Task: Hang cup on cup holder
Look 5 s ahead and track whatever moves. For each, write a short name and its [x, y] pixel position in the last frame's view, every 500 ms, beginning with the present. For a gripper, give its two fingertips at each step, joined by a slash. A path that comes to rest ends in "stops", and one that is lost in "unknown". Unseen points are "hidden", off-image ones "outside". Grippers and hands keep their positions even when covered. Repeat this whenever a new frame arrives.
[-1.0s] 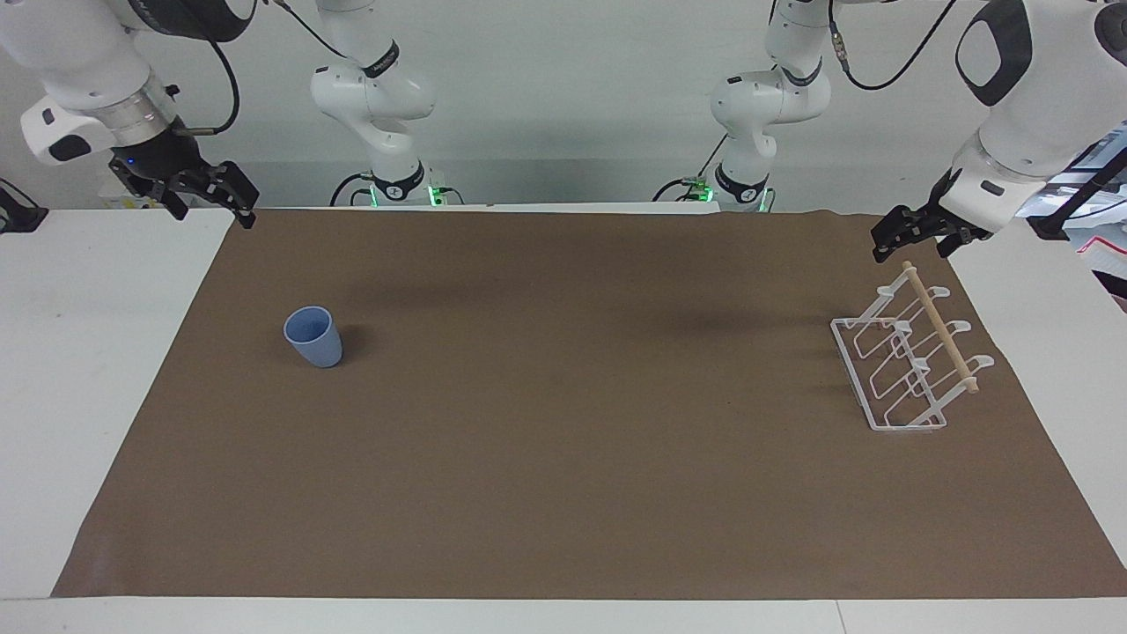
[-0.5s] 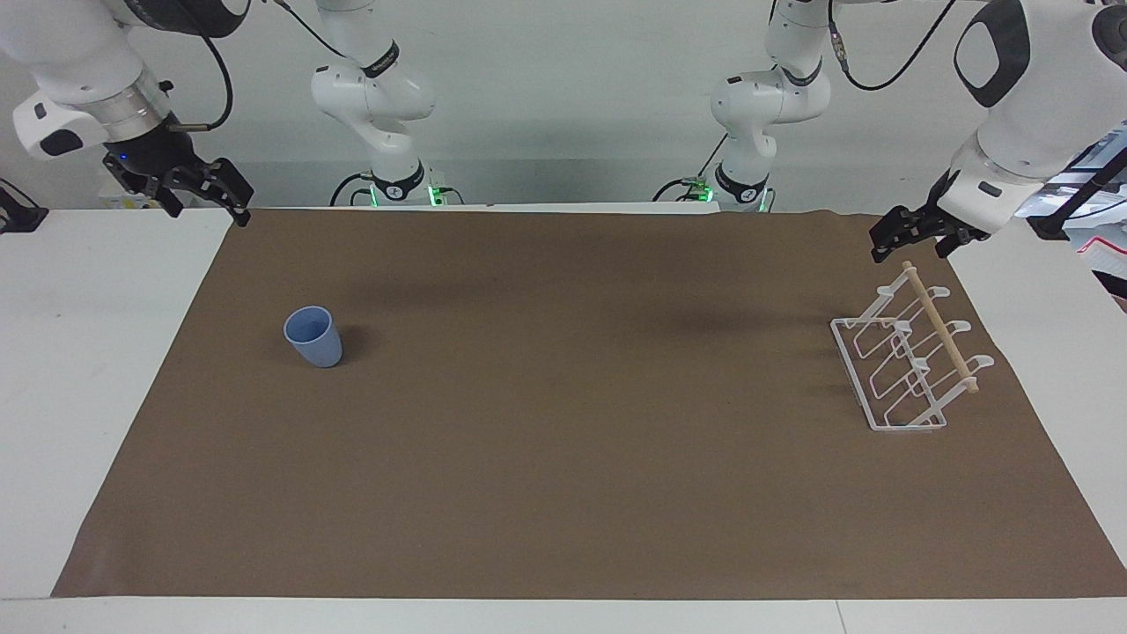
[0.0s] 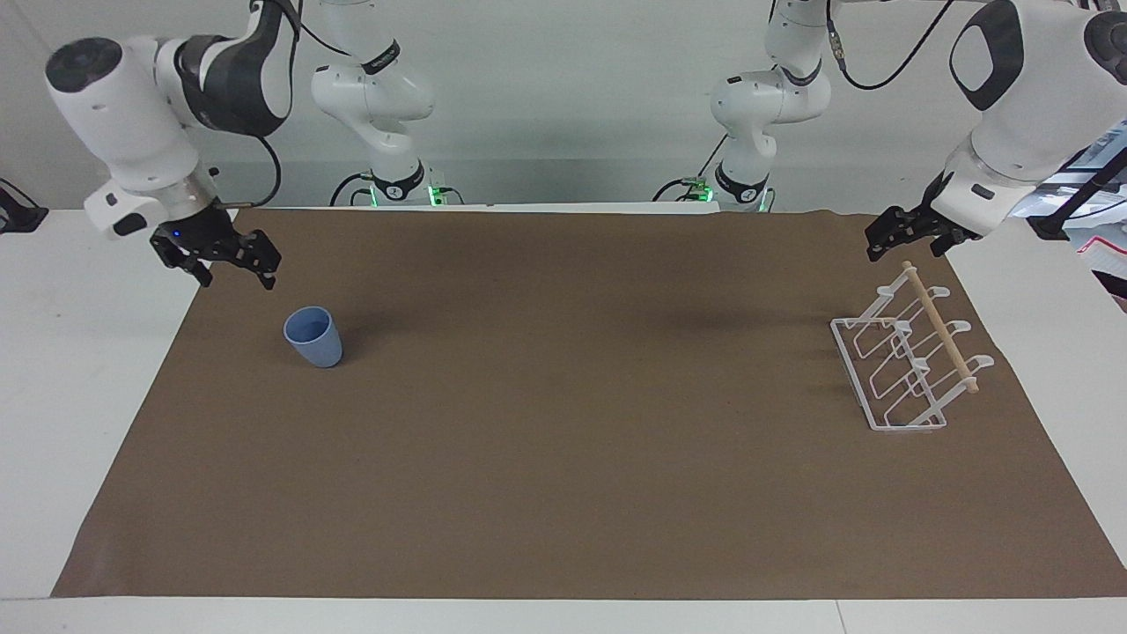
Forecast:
blue cup: [313, 336] [313, 336] [313, 336] [317, 334] [393, 315] [545, 280] [648, 255] [648, 255] [650, 255] [692, 267] [803, 295]
robot's left gripper: [875, 255]/[934, 249] [874, 253]/[932, 248] [871, 253]/[930, 248] [868, 252]/[926, 246] [837, 260]/[880, 239] [731, 263]/[739, 220] [665, 262]/[659, 216] [660, 291]/[650, 246] [646, 289]/[640, 253] [684, 297]/[681, 261] [803, 327]/[803, 288]
robot's right gripper: [212, 283]/[270, 285] [243, 321]/[293, 318] [259, 341]/[304, 337] [283, 343]/[296, 342] [342, 329]/[345, 328] [538, 287]/[540, 286] [629, 264]/[631, 263] [633, 262]/[635, 261] [630, 264]/[632, 263] [615, 277]/[627, 270] [391, 326]/[440, 309]

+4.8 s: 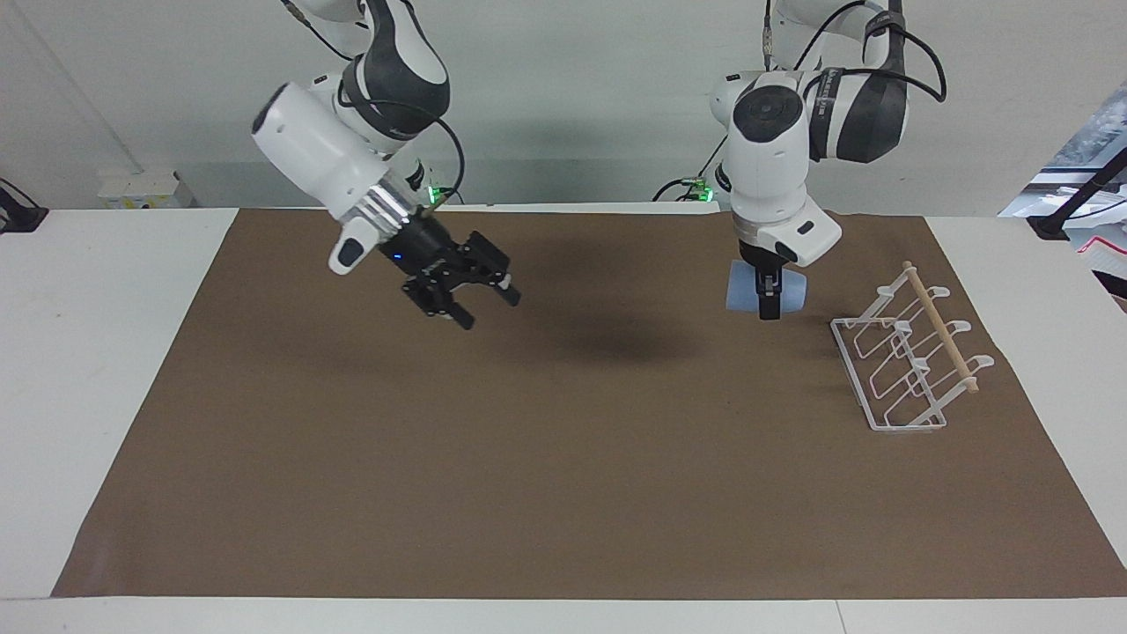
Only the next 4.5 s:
blue cup: [766, 289] [879, 309] [910, 321] [938, 343] [935, 358] [905, 373] stops
robot's left gripper: [767, 316]/[765, 279] [891, 335]/[887, 293] [933, 346]/[921, 305] [964, 367]/[947, 327] [964, 380]/[944, 338] [976, 370]/[950, 320] [961, 336]/[953, 281] [839, 322]/[874, 283] [853, 266]/[904, 252] [849, 226]/[911, 229]
robot's right gripper: [478, 324]/[519, 302] [242, 262]/[302, 262] [201, 227]/[265, 234] [205, 220]/[269, 227] stops

